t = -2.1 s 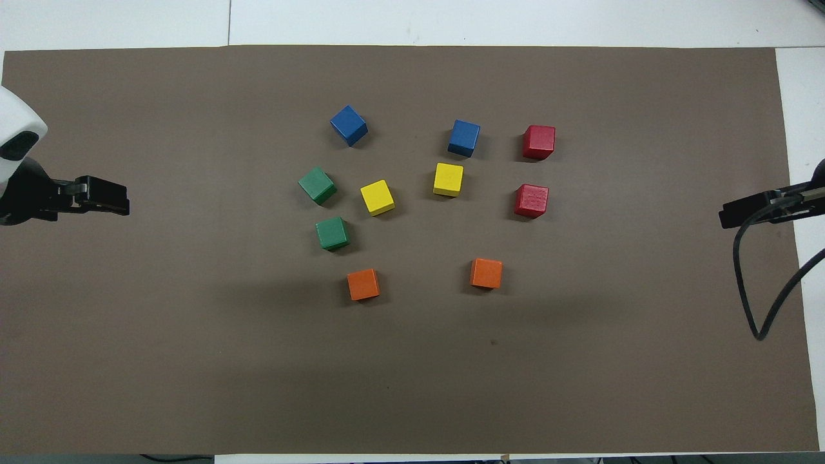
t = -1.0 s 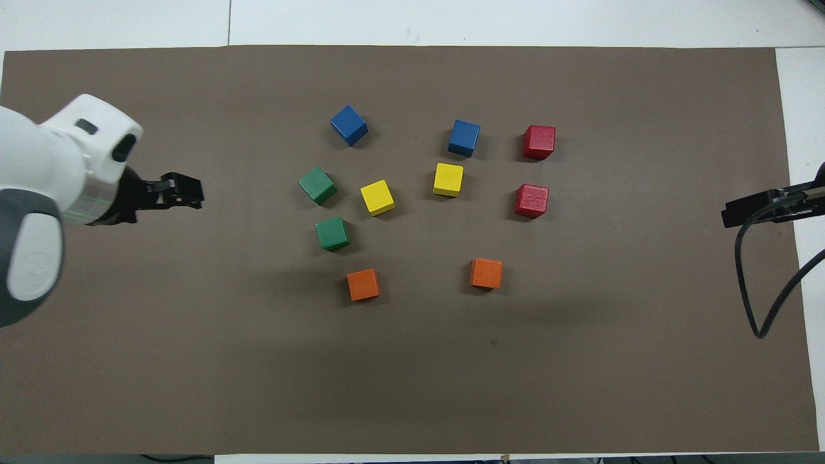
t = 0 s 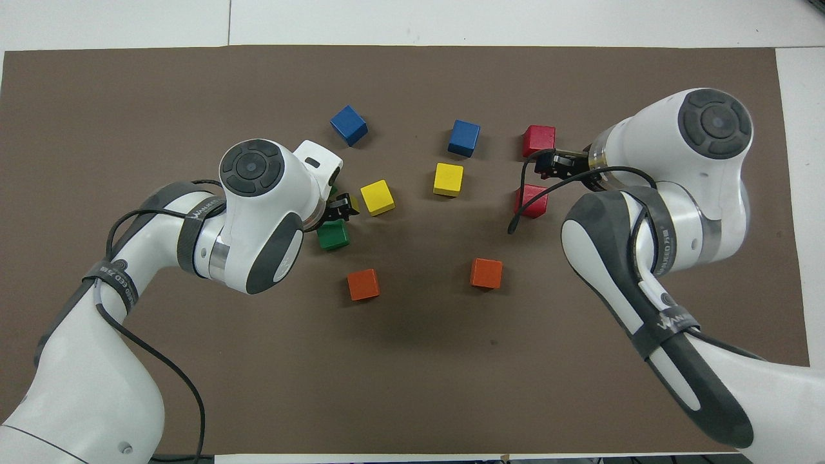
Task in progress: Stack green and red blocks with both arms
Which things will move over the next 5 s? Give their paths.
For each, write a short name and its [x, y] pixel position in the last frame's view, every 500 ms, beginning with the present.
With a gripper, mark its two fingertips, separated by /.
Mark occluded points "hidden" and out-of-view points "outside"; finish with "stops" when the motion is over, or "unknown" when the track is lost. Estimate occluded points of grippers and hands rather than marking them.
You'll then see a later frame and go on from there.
green block: [333, 233] [285, 228] [237, 222] [153, 214] [169, 219] [169, 219] [169, 219] hidden hidden [169, 219] [169, 219]
green block: [317, 186] [317, 186] [317, 186] [317, 186] [317, 186] [317, 186] [317, 186] [317, 186] [250, 199] [146, 215] [146, 219]
red block: [531, 200] [531, 200] [531, 200] [534, 197] [569, 188] [655, 181] [664, 196] [662, 198] hidden hidden [661, 198]
robot's left gripper: [343, 217]/[300, 232] [342, 230]/[315, 242] [199, 209]/[170, 215] [170, 214]/[143, 216] [181, 215]/[149, 218] [248, 151]/[202, 175] [313, 146]/[281, 179] [333, 172]/[302, 202] [261, 180]/[235, 193] [151, 211]/[122, 213] [164, 215]/[136, 217]
robot's right gripper: [583, 184]/[536, 171] [569, 195]/[525, 182] [557, 205]/[514, 194] [545, 206]/[519, 199] [568, 188]/[542, 182] [673, 185]/[645, 183] [678, 199]/[652, 200] [676, 198]/[641, 201] [680, 167]/[632, 170] [601, 142]/[552, 139] [571, 135]/[526, 133]

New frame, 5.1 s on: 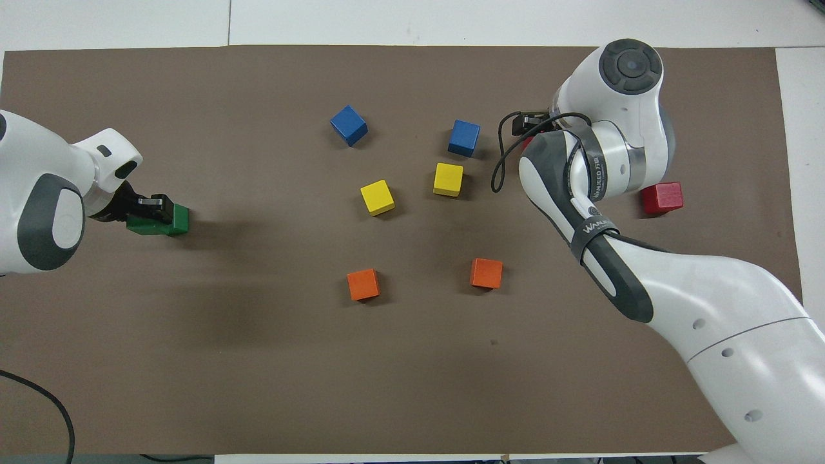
red block: [539, 142] hidden hidden hidden [674, 187] stops
robot's left gripper: [164, 215]/[136, 217] [169, 215]/[141, 217] [170, 214]/[142, 216] [178, 221]/[134, 223] [157, 211]/[105, 213] [127, 228]/[67, 231] [136, 234]/[76, 237] [134, 234]/[73, 237] [130, 239]/[67, 242] [122, 240]/[56, 243] [123, 240]/[56, 242]
robot's right gripper: [571, 135]/[525, 132] [564, 135]/[523, 133] [557, 136]/[532, 135] [638, 136]/[610, 138] [687, 173]/[659, 177] [690, 177]/[662, 181] [695, 180]/[662, 184] [708, 167]/[658, 174] [753, 143]/[689, 159] [787, 190]/[720, 205] [789, 193]/[722, 208]

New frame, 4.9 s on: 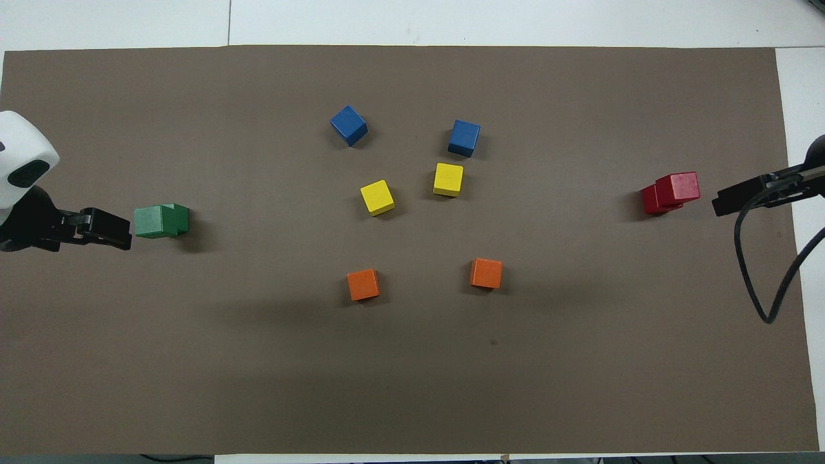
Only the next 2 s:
robot's left gripper: [123, 240]/[56, 242] [122, 236]/[55, 238] [116, 214]/[47, 216] stops

